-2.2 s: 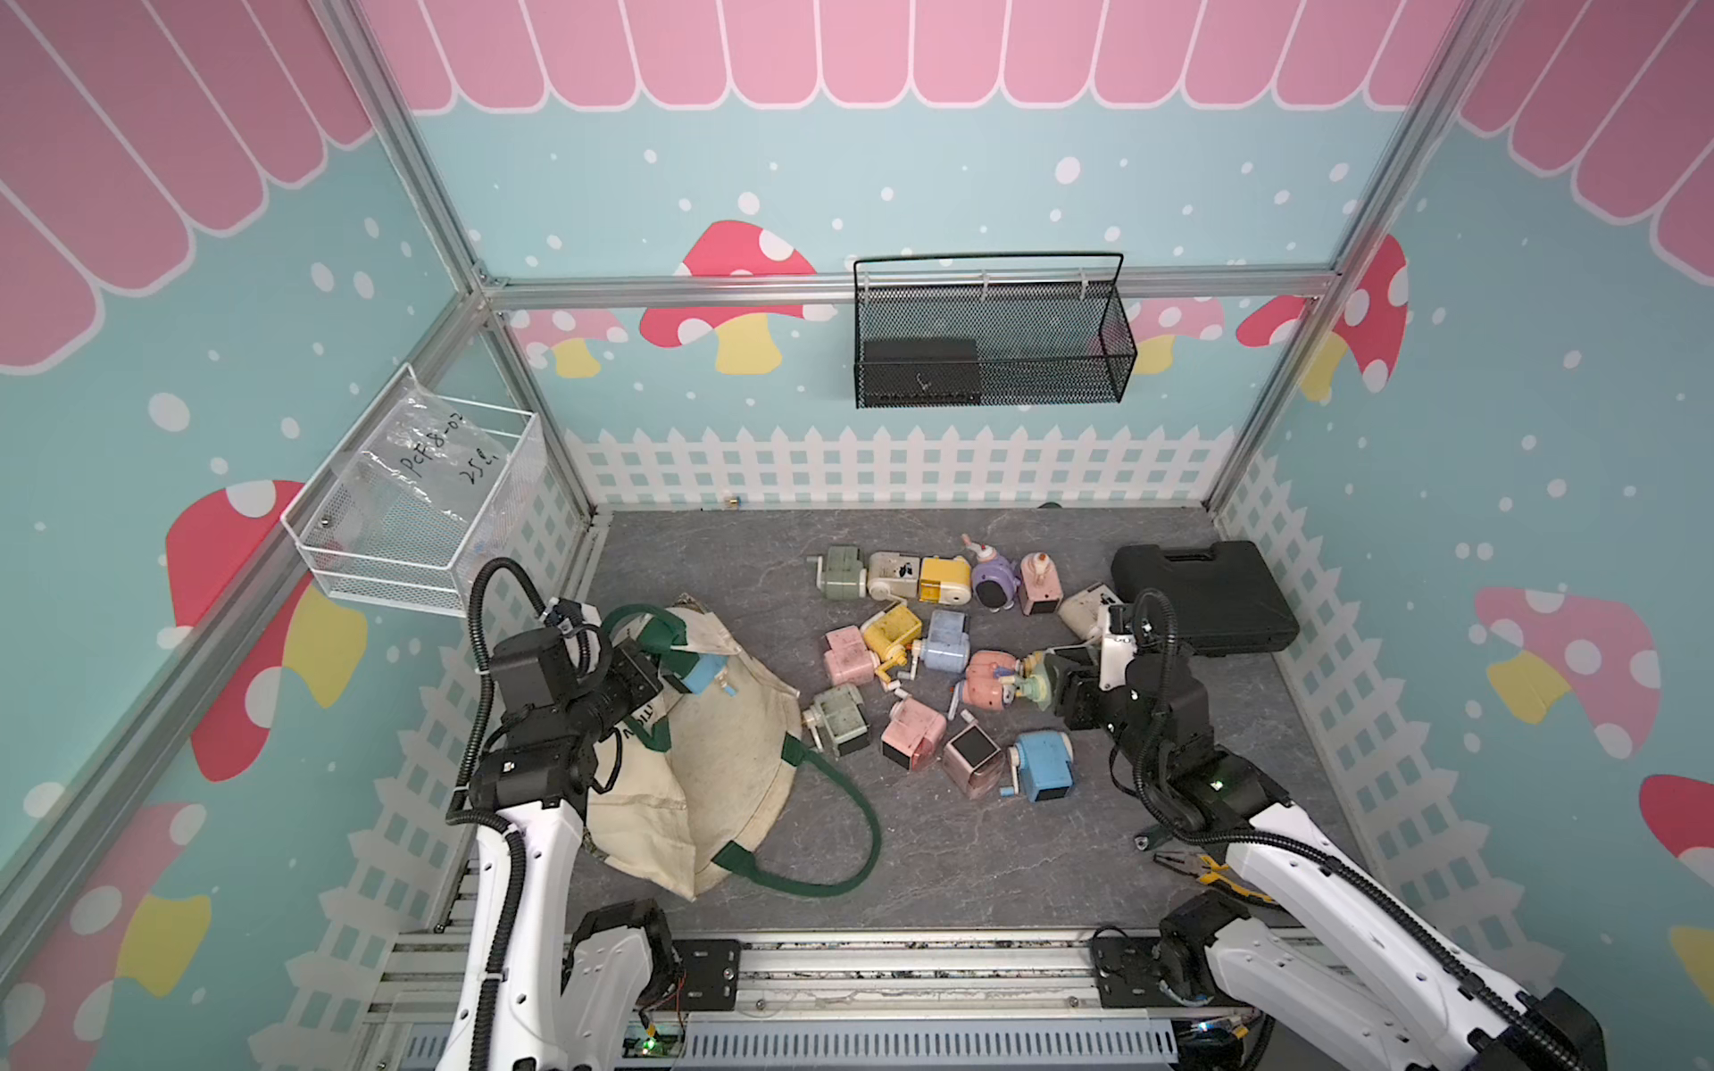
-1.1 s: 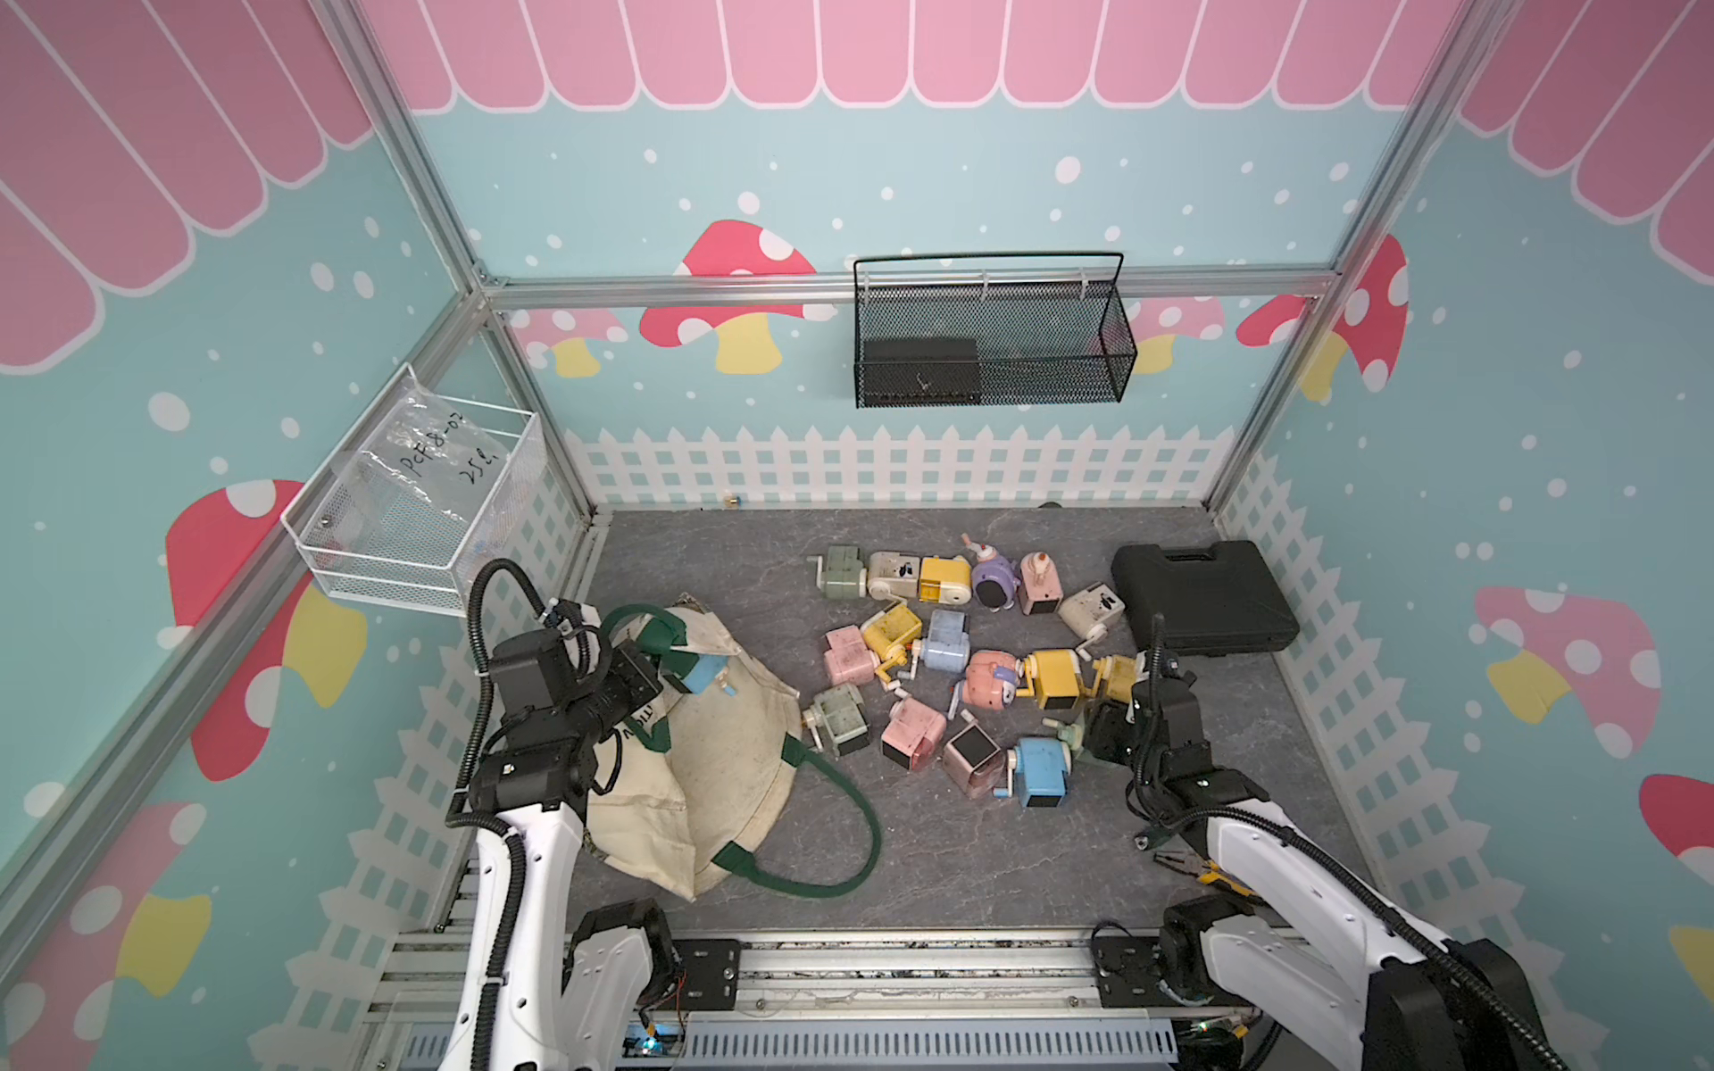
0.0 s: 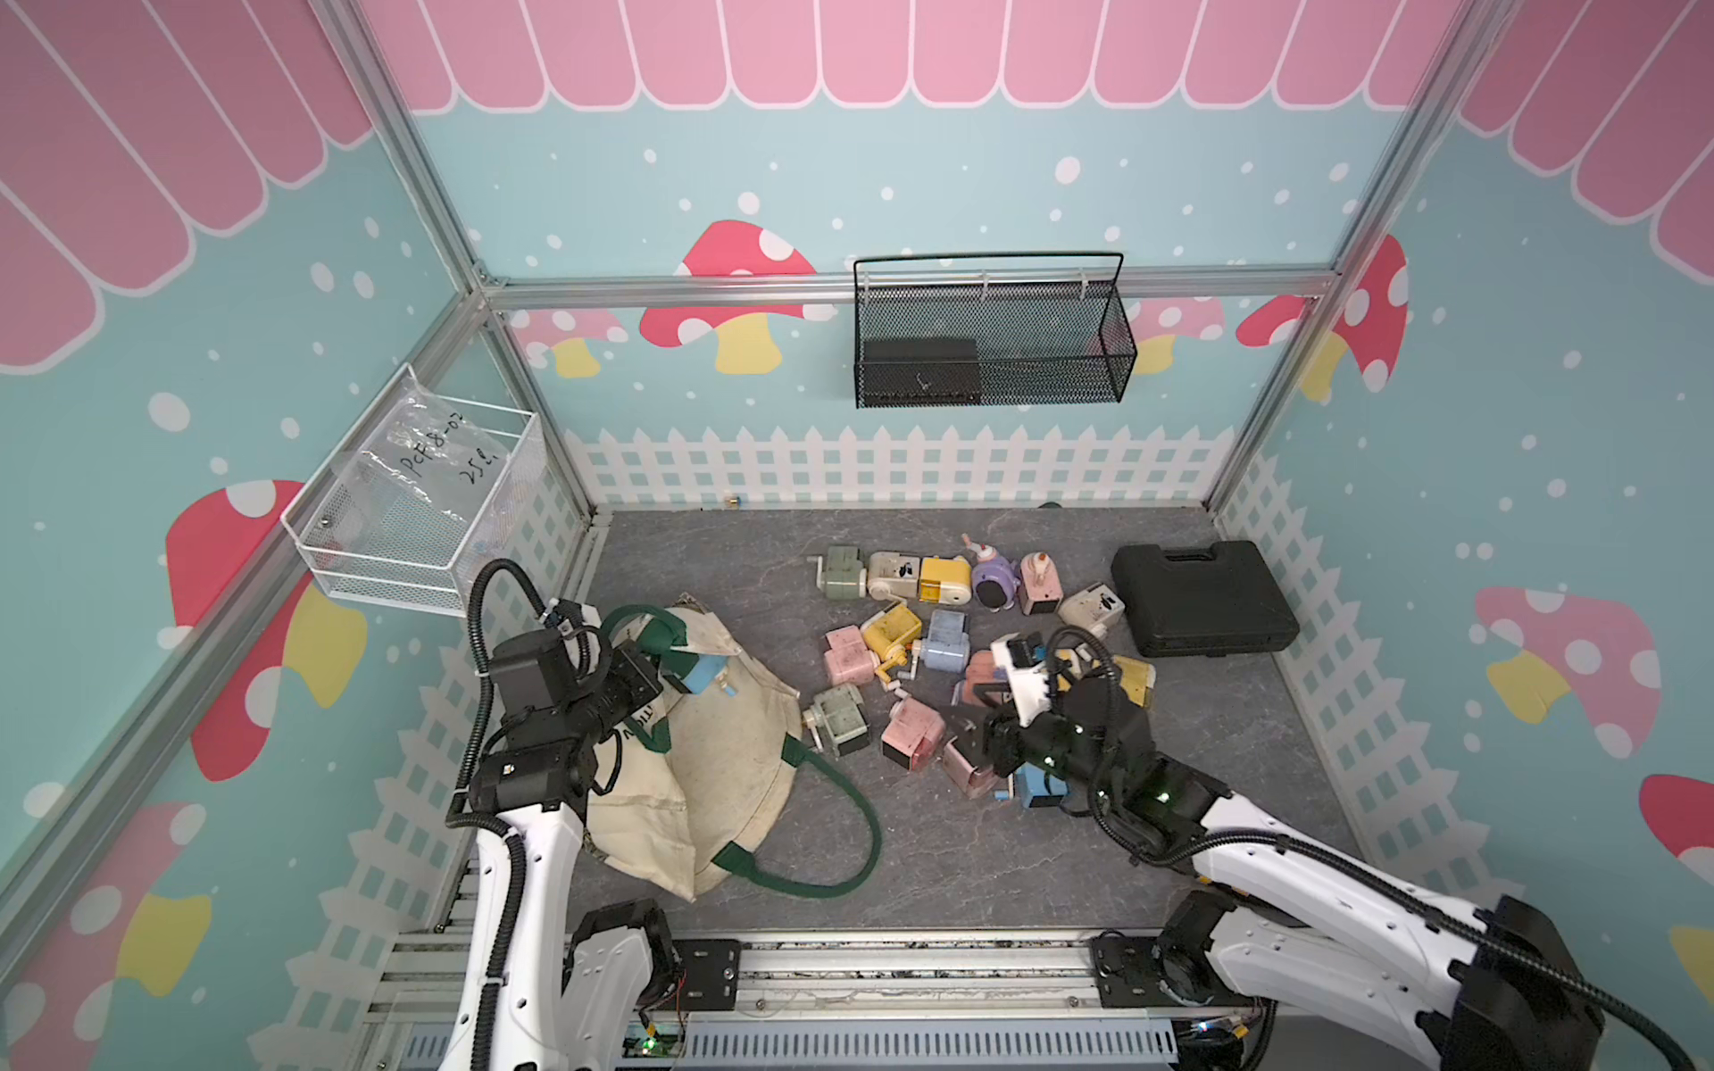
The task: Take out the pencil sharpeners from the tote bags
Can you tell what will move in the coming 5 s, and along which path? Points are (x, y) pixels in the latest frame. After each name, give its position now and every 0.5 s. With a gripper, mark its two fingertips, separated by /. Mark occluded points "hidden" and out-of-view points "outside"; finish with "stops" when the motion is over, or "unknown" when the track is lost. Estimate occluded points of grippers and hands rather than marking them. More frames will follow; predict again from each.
cream tote bag with green handles: (702, 758) (702, 758) (702, 758) (702, 758) (706, 751) (710, 744) (721, 738) (729, 734) (738, 734) stops
rounded light blue pencil sharpener: (702, 669) (702, 669) (702, 669) (702, 669) (706, 669) (710, 669) hidden hidden hidden (758, 680) (758, 671)
robot's left gripper: (656, 653)/(656, 653) (664, 658)/(664, 658) (668, 660)/(668, 660) (671, 661)/(671, 661) (675, 663)/(675, 663) (696, 668)/(696, 668) (708, 672)/(708, 672) (707, 675)/(707, 675) (697, 676)/(697, 676) stops
robot's right gripper: (942, 709)/(973, 691) (743, 781)/(770, 746) (665, 757)/(697, 737) (664, 727)/(698, 725) (659, 692)/(689, 705) (665, 674)/(690, 690) (671, 667)/(692, 683) (687, 675)/(703, 685) (701, 687)/(718, 692) (718, 702)/(735, 704) (708, 686)/(742, 697)

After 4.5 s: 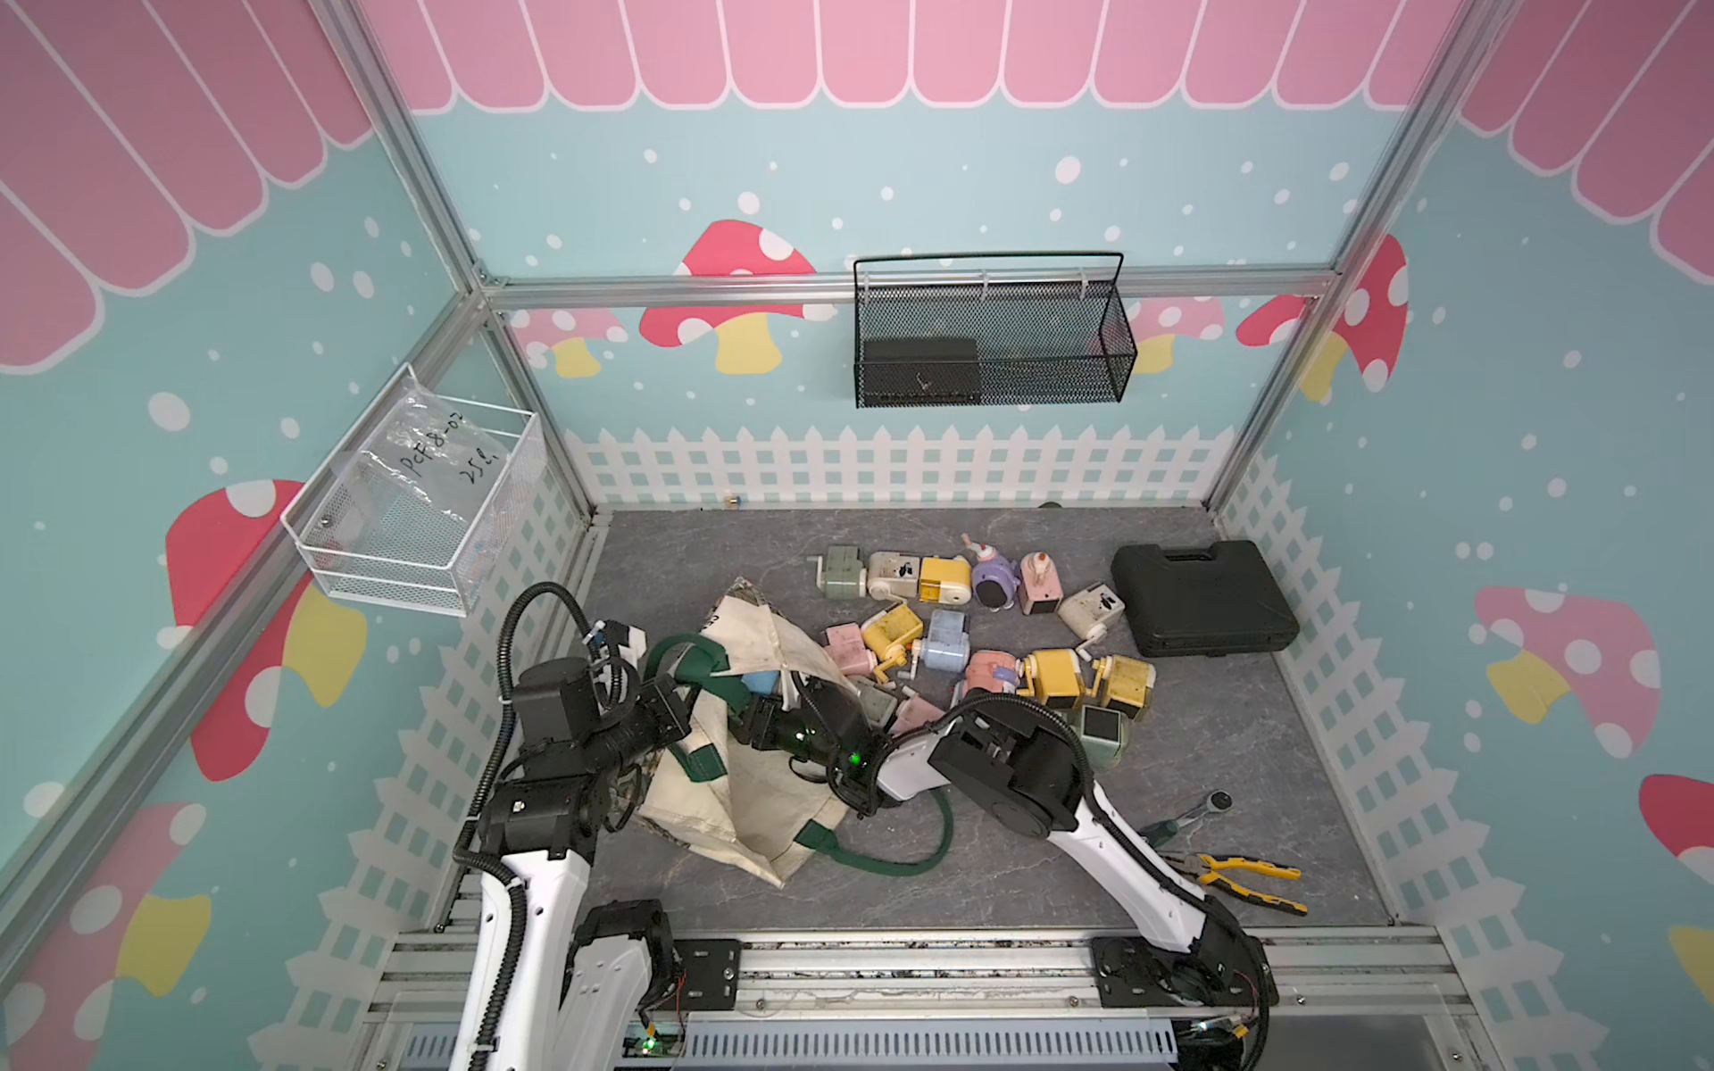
cream tote bag with green handles: (750, 736) (750, 727) (753, 707) (755, 696) (754, 691) (752, 693) (748, 702) (745, 711) (742, 715) (736, 723) (730, 729)
rounded light blue pencil sharpener: (758, 680) (758, 671) (758, 648) hidden (757, 657) (749, 657) (741, 654) (743, 666) (748, 684) (738, 695) (729, 707)
robot's right gripper: (718, 702)/(735, 704) (708, 686)/(742, 697) (716, 661)/(769, 664) (749, 677)/(806, 647) (747, 665)/(803, 634) (744, 679)/(794, 638) (724, 674)/(777, 642) (730, 681)/(774, 652) (743, 701)/(783, 657) (749, 731)/(784, 681) (719, 724)/(750, 673)

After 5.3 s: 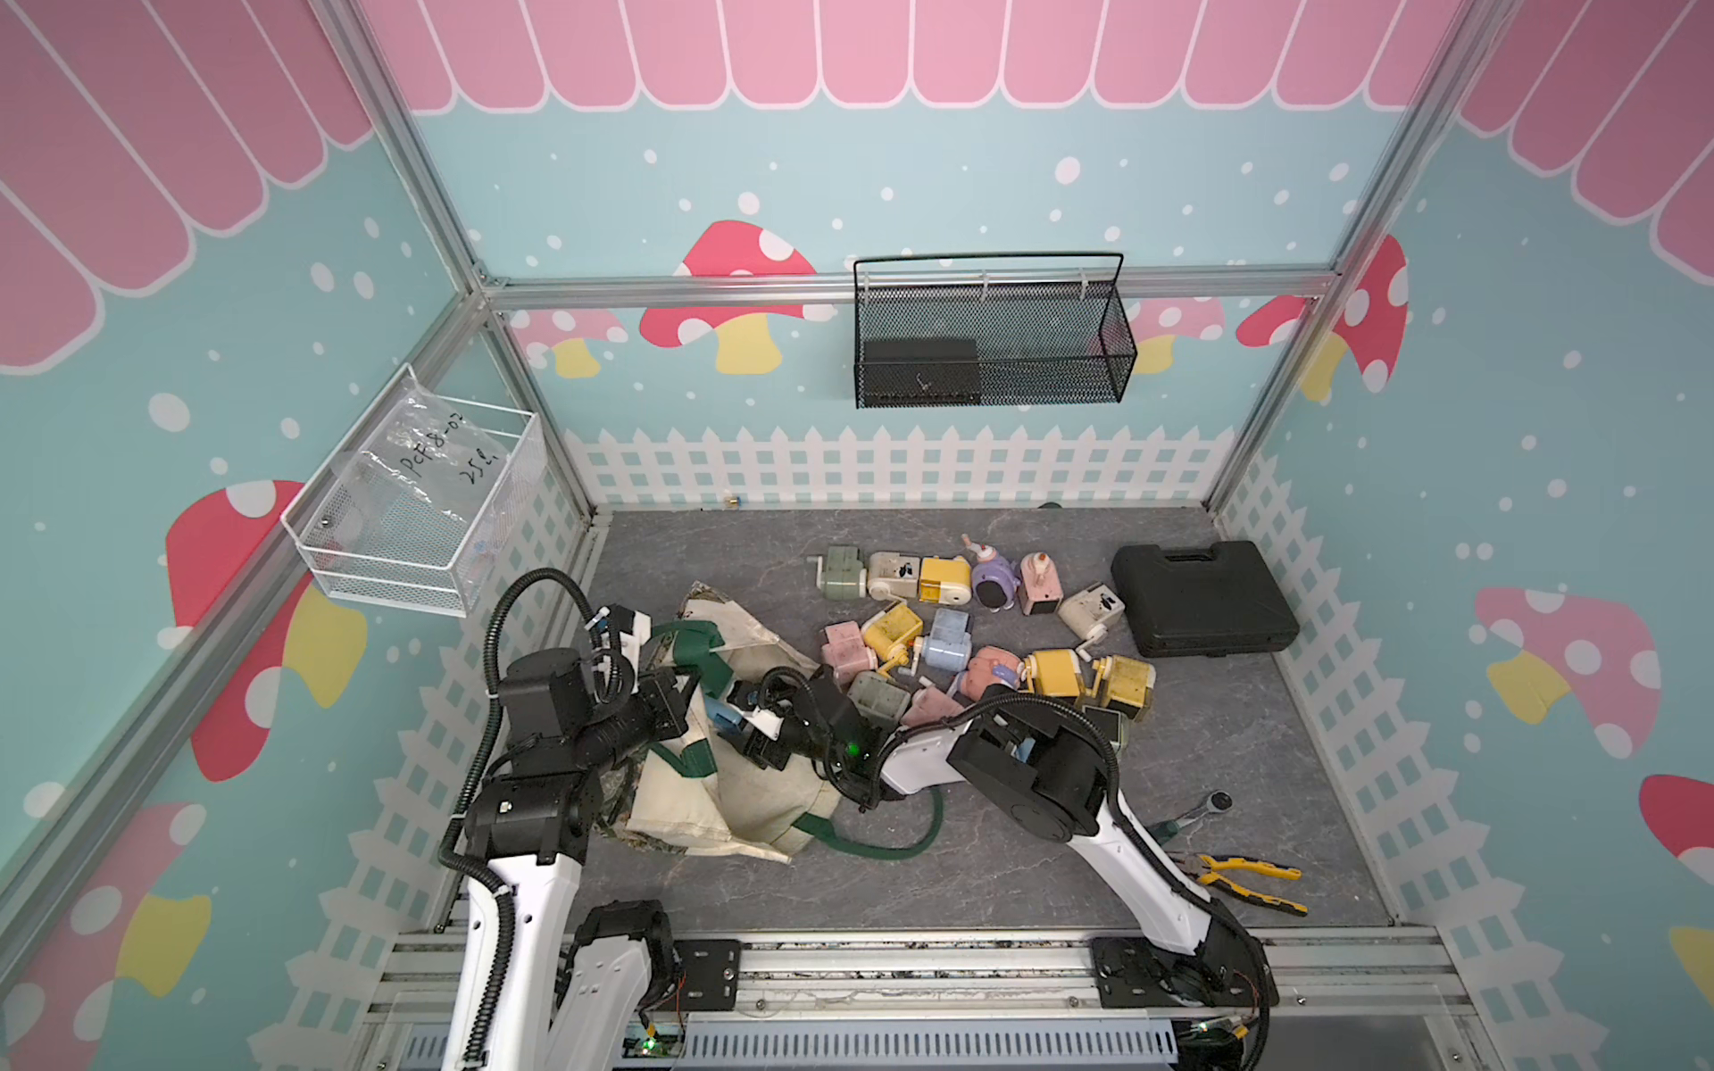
cream tote bag with green handles: (728, 731) (731, 728) (734, 726) (693, 702) (699, 668) (710, 637) (705, 652) (699, 668) stops
rounded light blue pencil sharpener: (726, 715) (742, 712) (758, 710) (798, 715) (856, 720) (940, 711) (1050, 708) (1079, 723) (1006, 747) (934, 778) (915, 801)
robot's left gripper: (696, 672)/(696, 672) (689, 673)/(689, 673) (672, 666)/(672, 666) (661, 657)/(661, 657) (670, 589)/(670, 589) (673, 541)/(673, 541) (679, 583)/(679, 583) stops
robot's right gripper: (721, 733)/(743, 691) (739, 744)/(757, 706) (762, 742)/(783, 704) (786, 741)/(808, 701) (860, 764)/(885, 724) (926, 750)/(958, 717) (1041, 736)/(1085, 733) (1065, 754)/(1110, 758) (988, 770)/(1025, 754) (926, 829)/(951, 796) (922, 837)/(945, 802)

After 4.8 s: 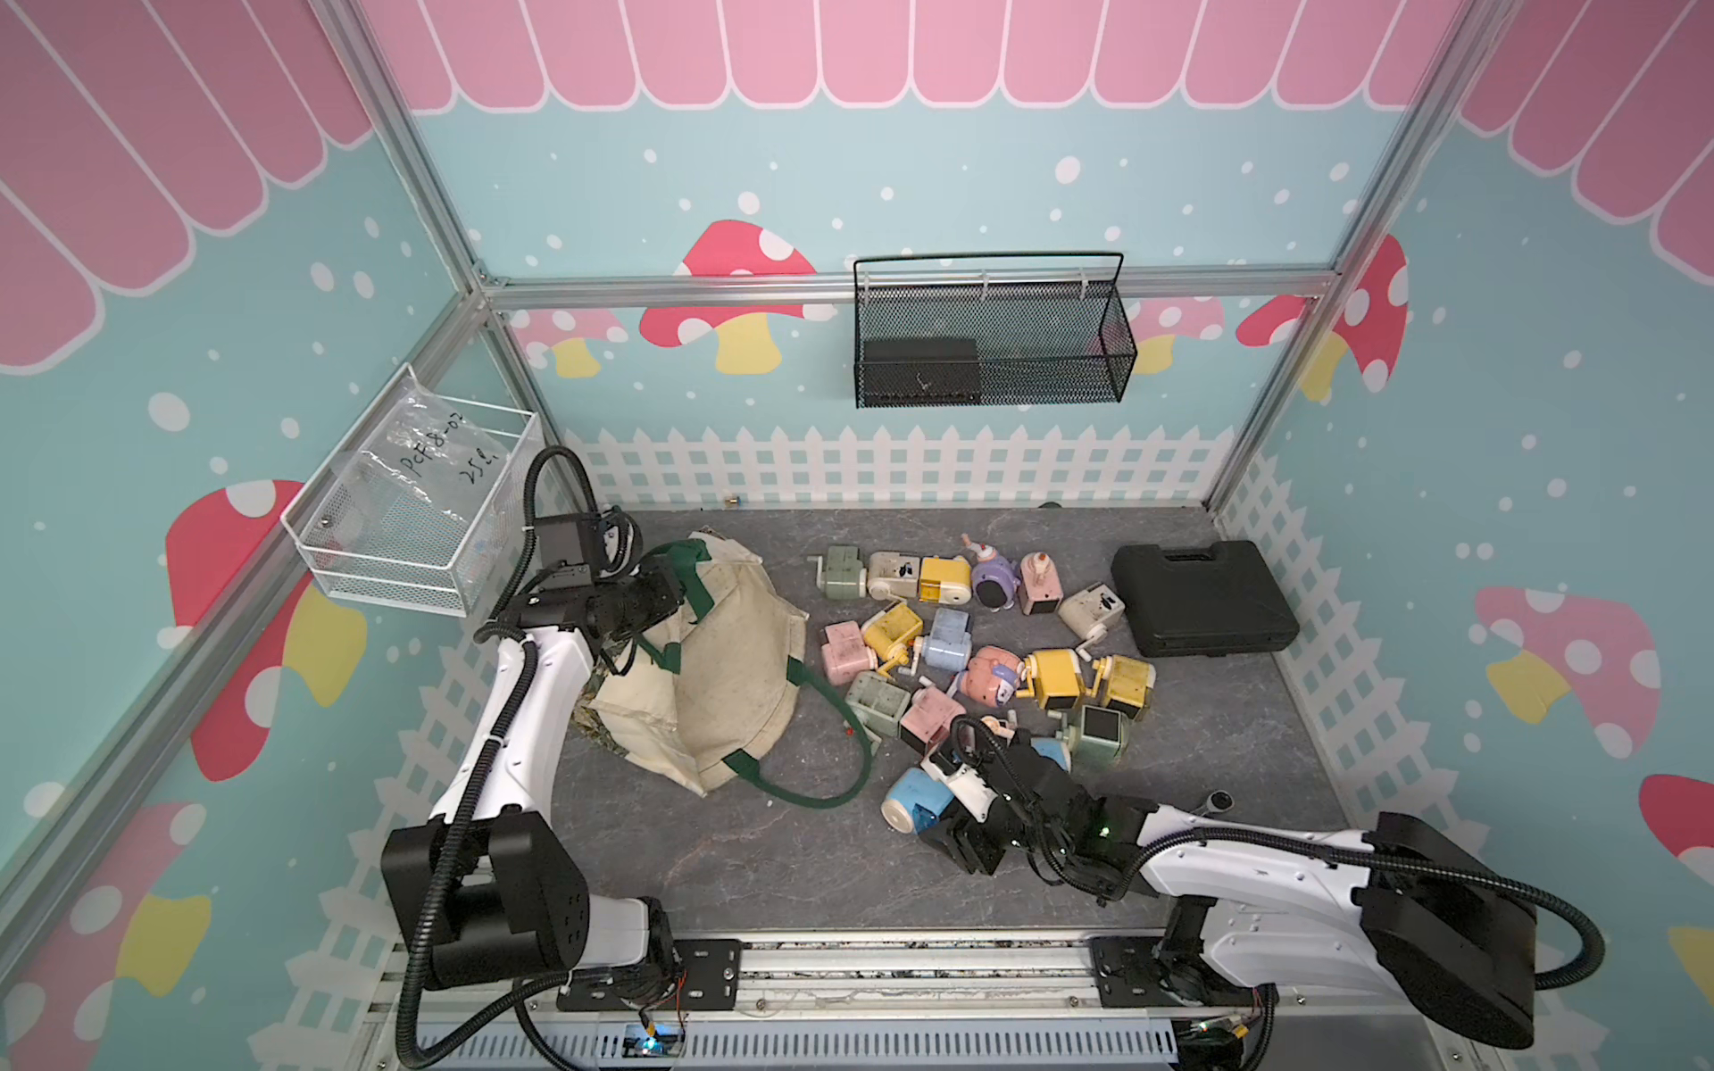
cream tote bag with green handles: (699, 669) (699, 669) (700, 670) (703, 671) (707, 664) (688, 669) (708, 660) (713, 630) (710, 581) stops
robot's left gripper: (682, 589)/(682, 589) (682, 589)/(682, 589) (684, 589)/(684, 589) (680, 590)/(680, 590) (669, 581)/(669, 581) (666, 581)/(666, 581) (661, 590)/(664, 586) (631, 616)/(672, 576) (585, 615)/(638, 582) (604, 651)/(651, 622) (620, 683)/(667, 664)
robot's right gripper: (922, 834)/(946, 800) (915, 842)/(945, 797) (893, 798)/(926, 750) (797, 735)/(830, 712) (787, 740)/(827, 728) (770, 731)/(784, 728) (785, 680)/(787, 680) (799, 608)/(800, 608) (779, 557)/(780, 557) (778, 559)/(809, 551) (917, 584)/(971, 554)

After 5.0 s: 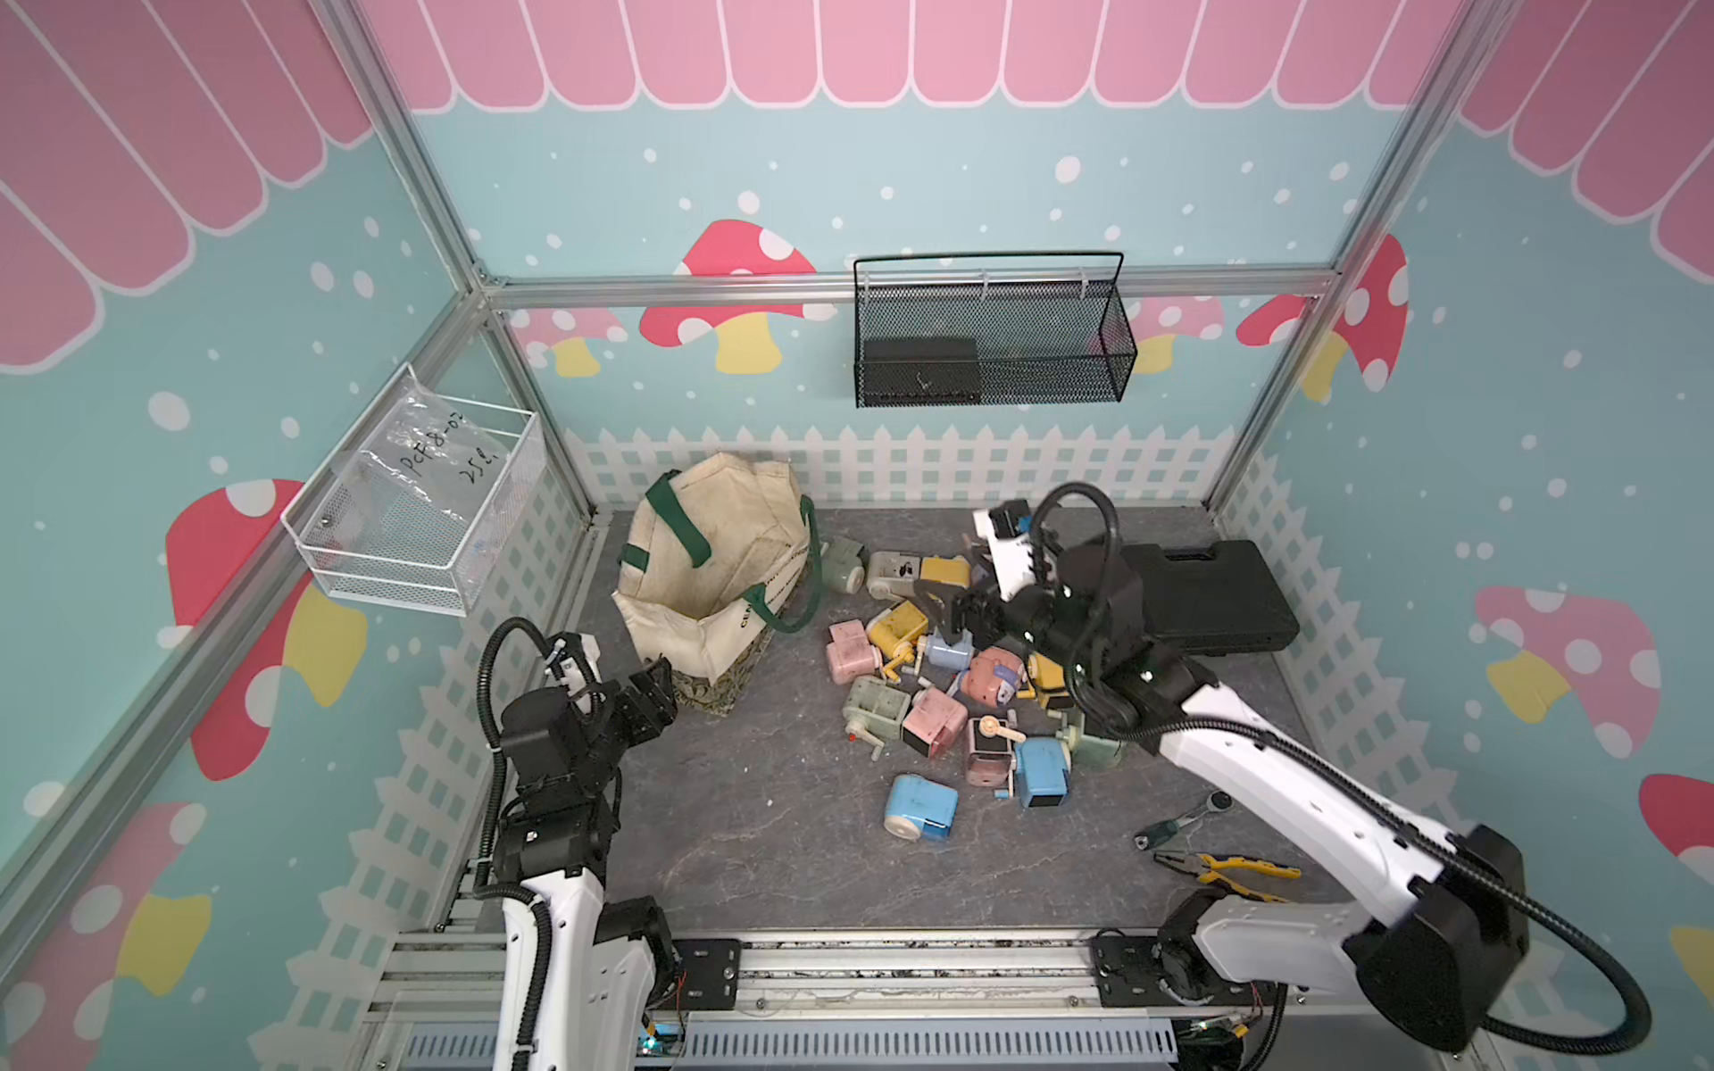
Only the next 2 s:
cream tote bag with green handles: (715, 576) (724, 565) (732, 552) stops
robot's left gripper: (620, 683)/(667, 664) (649, 676)/(698, 663) (662, 651)/(710, 643) (656, 635)/(719, 627) (659, 636)/(722, 629)
robot's right gripper: (917, 584)/(971, 554) (1097, 647)/(1168, 653) (1136, 659)/(1207, 671) (1122, 644)/(1194, 649) (1111, 642)/(1181, 642)

